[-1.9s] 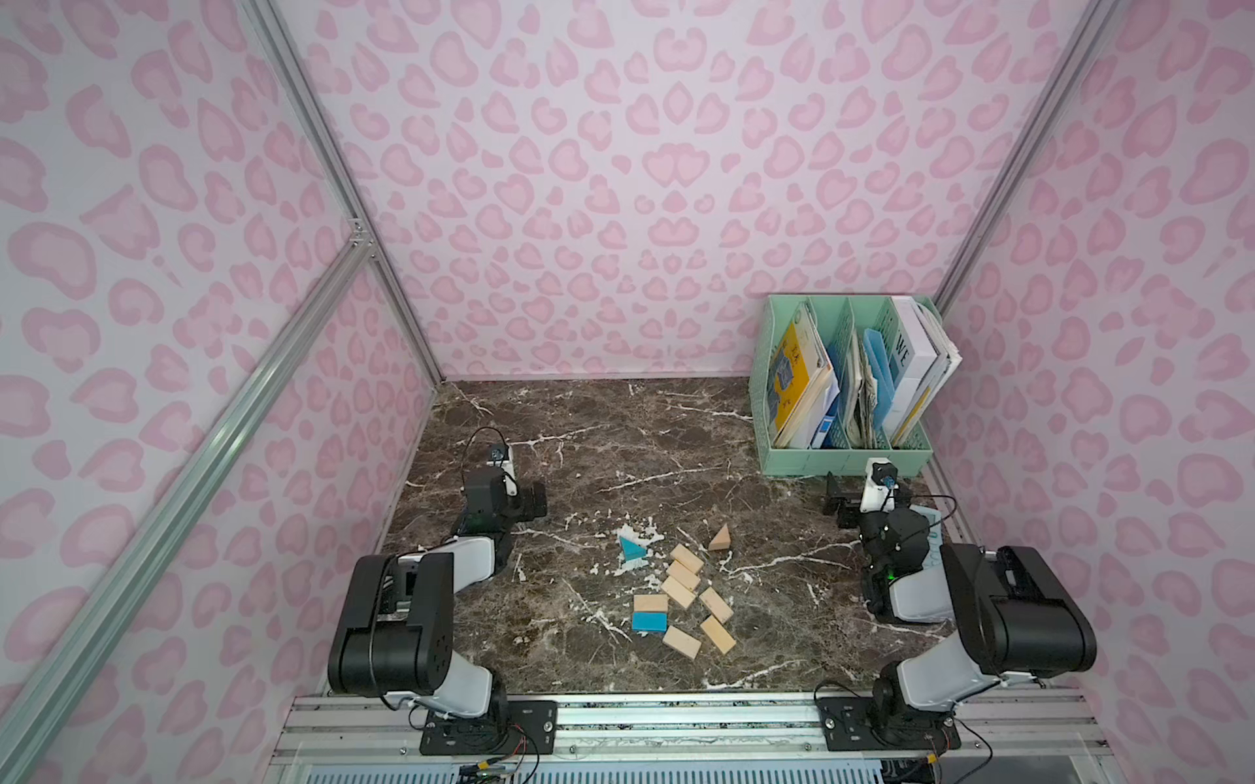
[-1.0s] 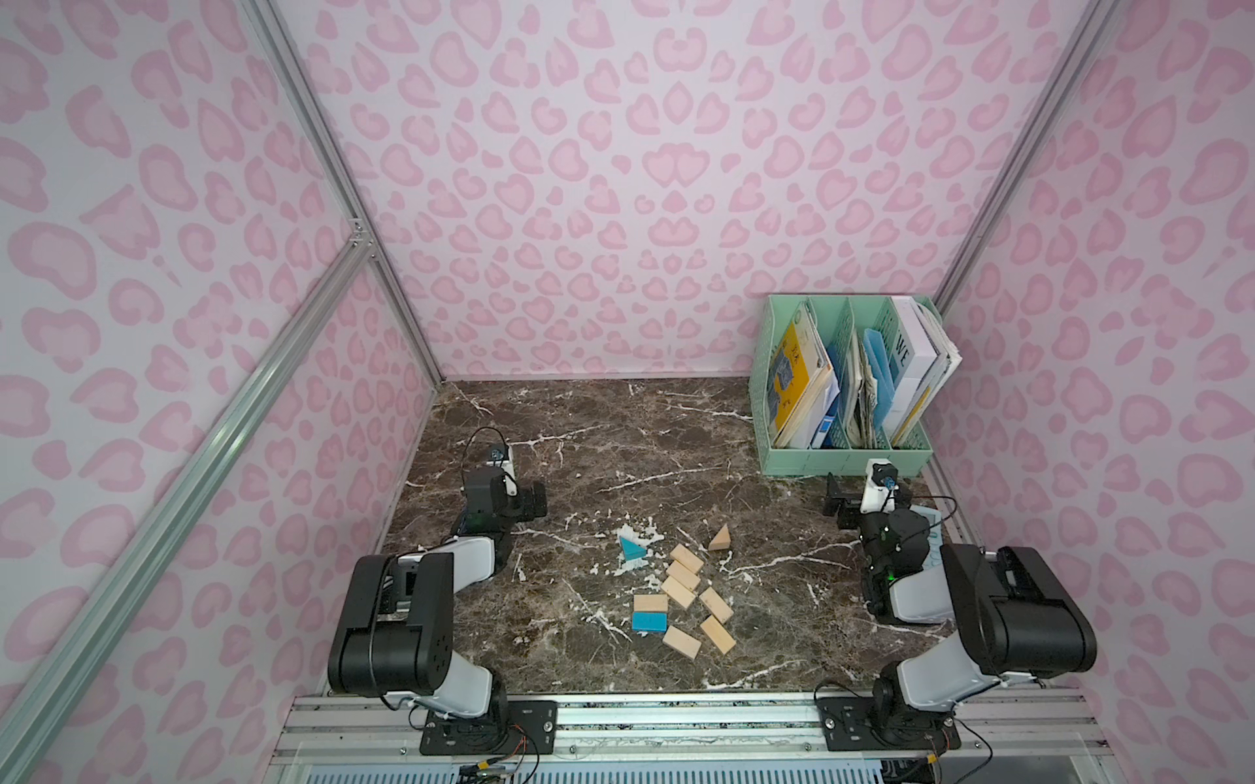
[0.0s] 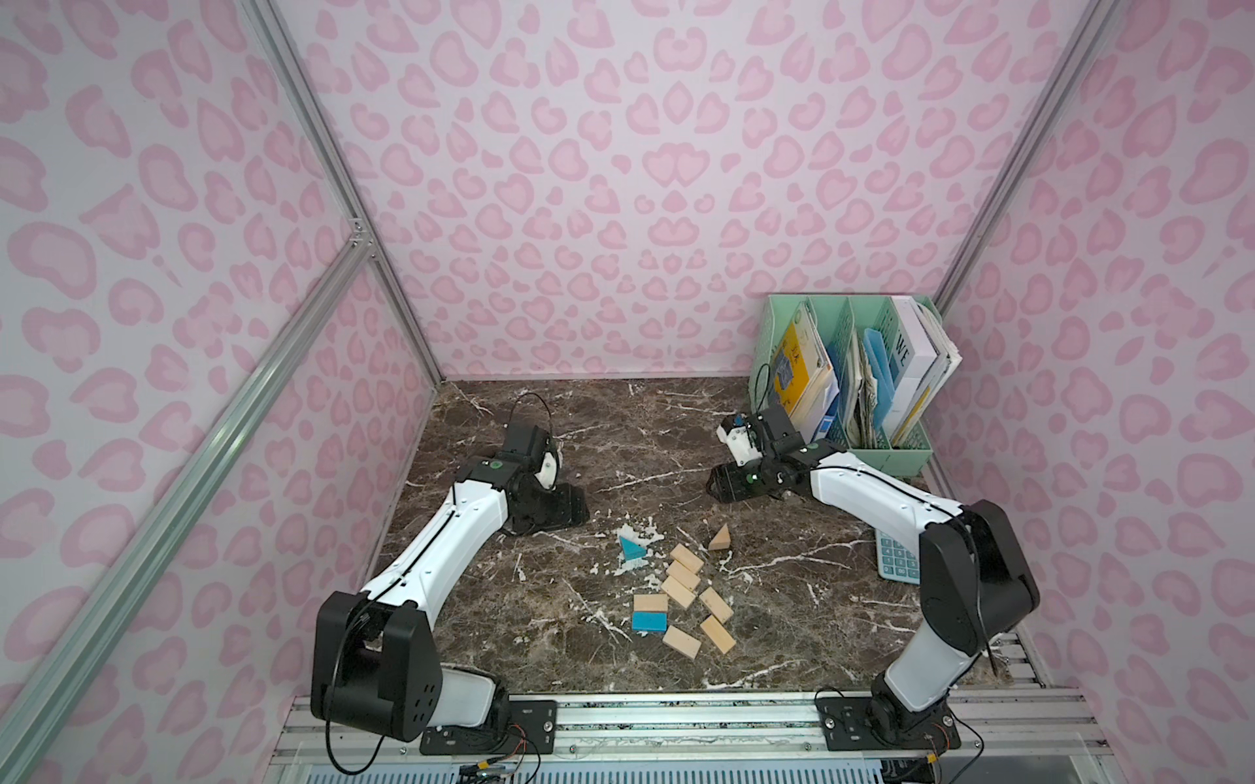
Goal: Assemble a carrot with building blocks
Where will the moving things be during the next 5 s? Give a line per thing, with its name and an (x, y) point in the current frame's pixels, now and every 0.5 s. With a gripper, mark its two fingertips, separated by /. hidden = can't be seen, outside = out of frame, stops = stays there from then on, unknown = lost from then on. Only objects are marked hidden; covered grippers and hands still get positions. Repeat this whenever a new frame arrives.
robot's left gripper: (548, 524)/(586, 517) (583, 549)/(611, 545) (611, 541)/(639, 537) (605, 548)/(639, 546) (616, 551)/(651, 551) (618, 550)/(652, 551) (614, 555)/(646, 558) stops
robot's right gripper: (706, 490)/(734, 483) (709, 523)/(730, 518) (711, 538)/(735, 534) (716, 543)/(740, 535) (713, 543)/(737, 534) stops

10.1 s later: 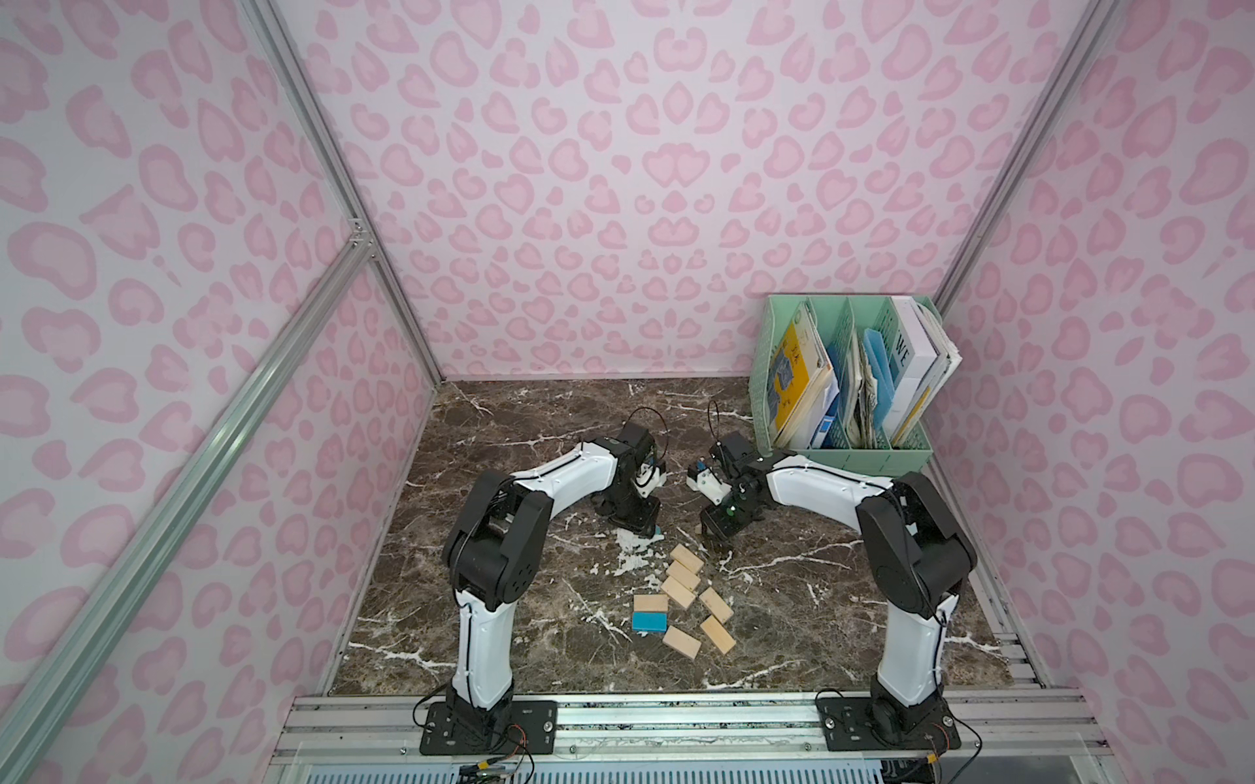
robot's left gripper: (637, 530)/(653, 535) (640, 531)/(655, 537) (642, 529)/(657, 535) (643, 528)/(658, 533) (643, 526)/(658, 532) (638, 519)/(654, 525) (641, 522)/(642, 522) (637, 534)/(638, 534) (650, 552)/(655, 553) (636, 550)/(656, 559) (659, 559)/(663, 560)
robot's right gripper: (704, 537)/(719, 527) (699, 538)/(714, 526) (695, 537)/(709, 526) (692, 538)/(706, 526) (689, 541)/(706, 527) (701, 544)/(719, 530) (719, 557)/(720, 556) (719, 577)/(724, 573) (719, 578)/(725, 575) (719, 579)/(729, 575) (710, 578)/(716, 575)

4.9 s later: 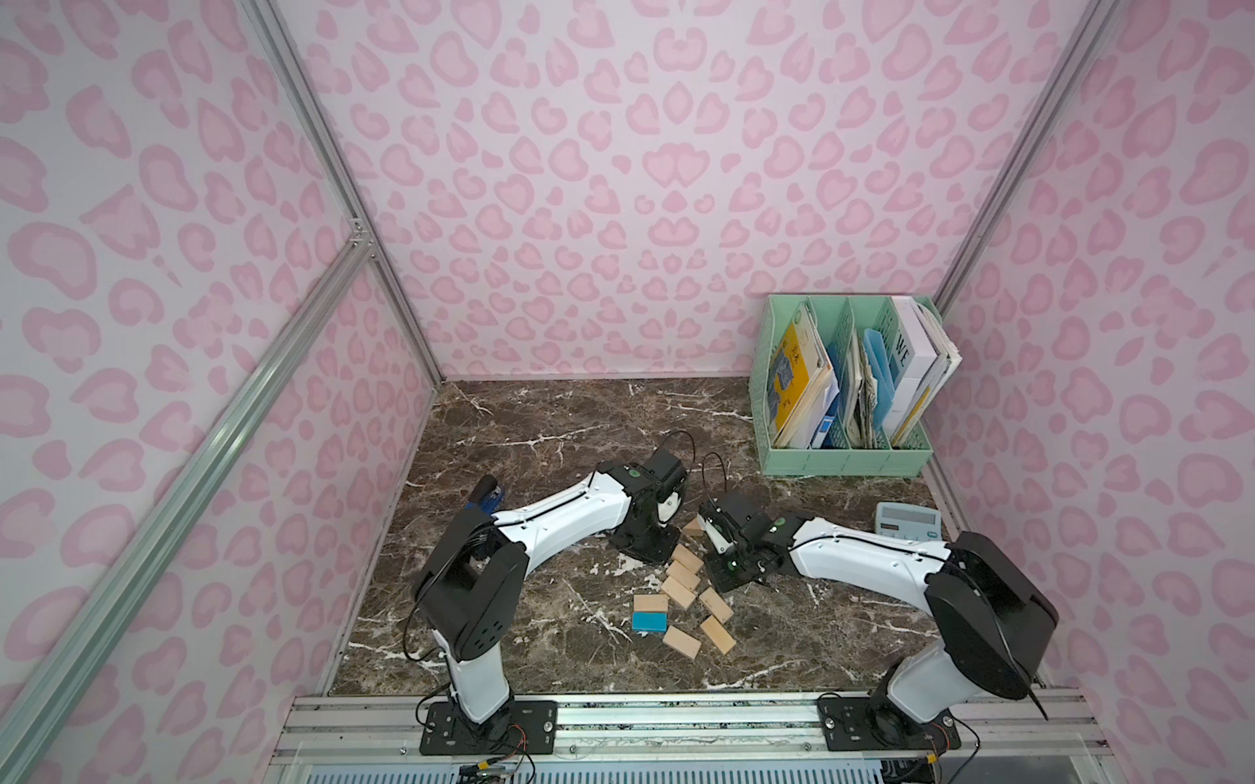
robot's left gripper: (655, 560)/(660, 562) (655, 554)/(669, 557) (637, 540)/(651, 541) (627, 544)/(642, 545) (625, 543)/(640, 543) (625, 539)/(639, 540) (625, 541)/(639, 542) (622, 546)/(636, 547) (626, 555)/(640, 555) (637, 550)/(650, 547) (645, 543)/(654, 540)
robot's right gripper: (710, 577)/(717, 575) (698, 574)/(713, 570) (694, 576)/(708, 574) (685, 561)/(697, 560) (682, 546)/(693, 544) (678, 569)/(698, 563) (666, 567)/(689, 560) (662, 561)/(685, 556) (678, 556)/(702, 554) (687, 556)/(707, 560) (679, 550)/(695, 555)

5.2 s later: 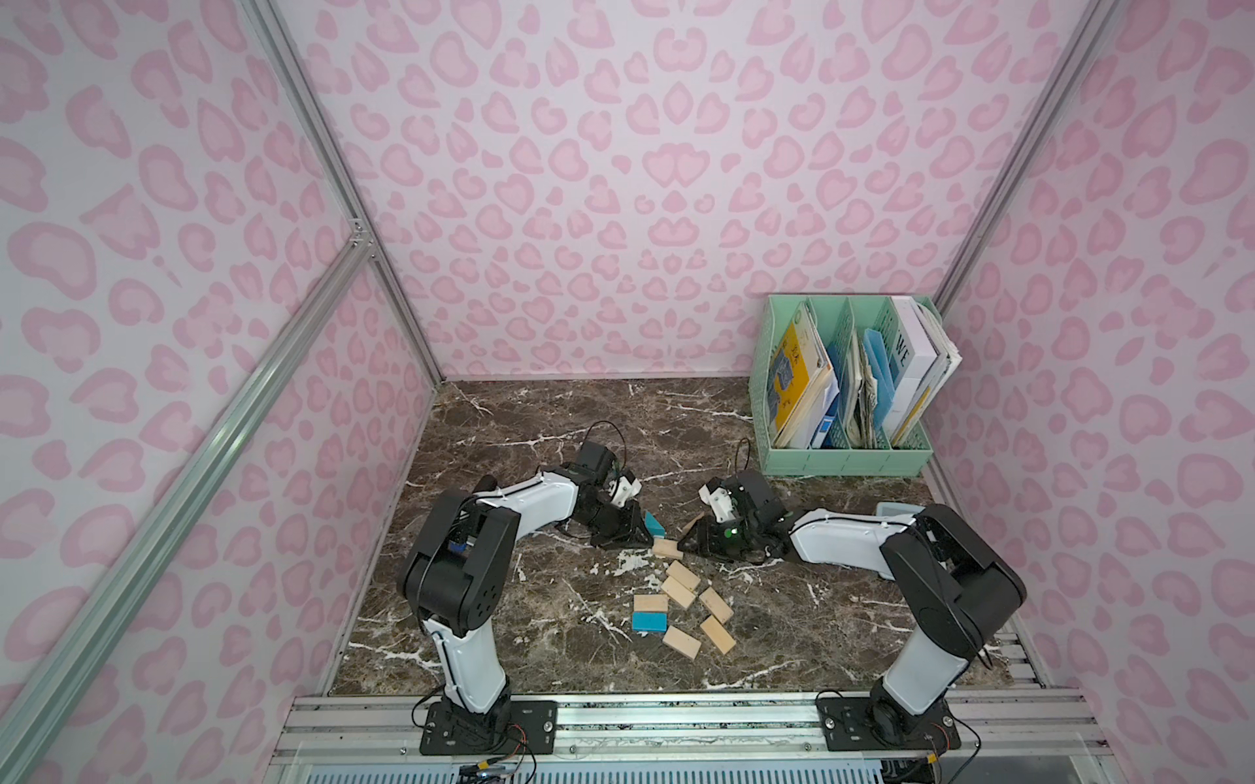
robot's left gripper: (647, 545)/(653, 543) (648, 545)/(649, 545) (646, 545)/(647, 545) (645, 547)/(645, 547) (646, 545)/(647, 545) (647, 543)/(648, 543) (639, 520)/(639, 520) stops
robot's right gripper: (678, 547)/(690, 550) (684, 548)/(684, 548) (687, 552)/(687, 553) (686, 554)/(687, 554) (683, 552)/(684, 552) (684, 551)/(684, 551) (692, 538)/(693, 538) (701, 534)/(736, 539) stops

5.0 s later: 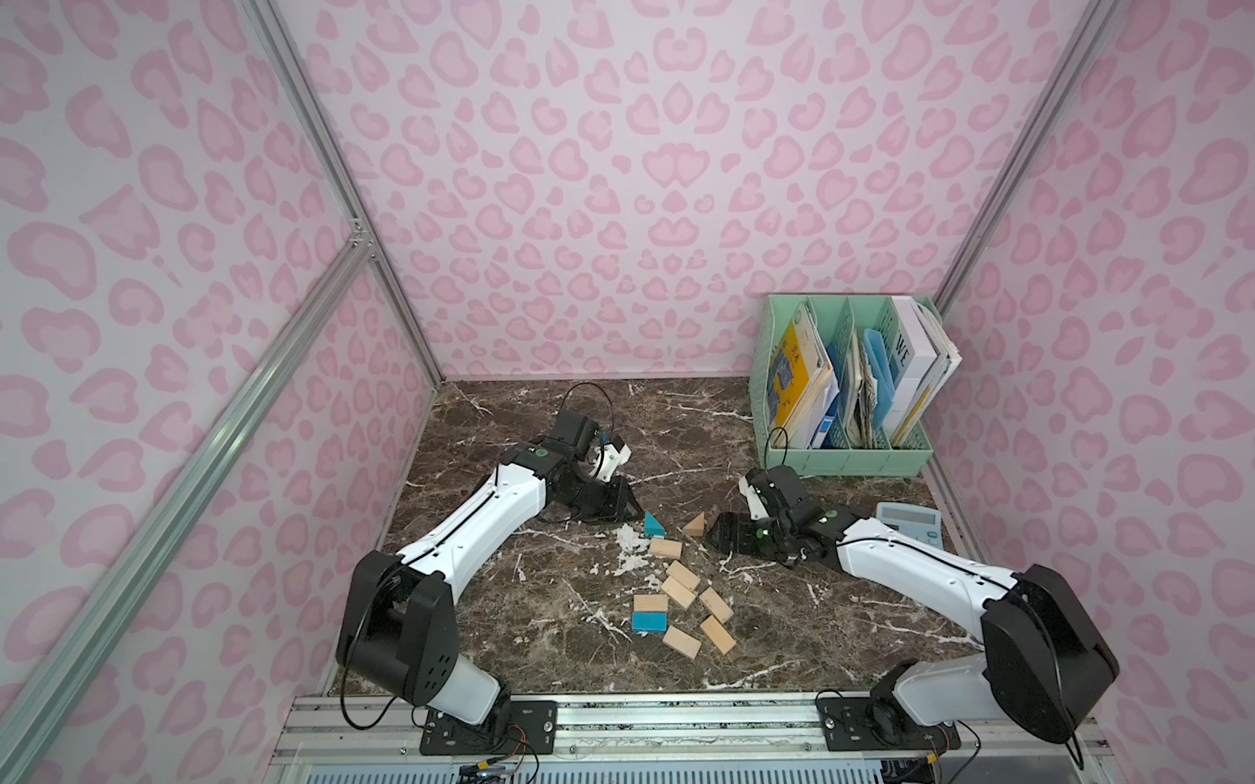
robot's right gripper: (707, 538)/(744, 544) (726, 521)/(769, 527) (756, 518)/(798, 528) (764, 524)/(806, 533) (837, 514)/(888, 518) (834, 490)/(883, 490) (830, 479)/(879, 478) stops

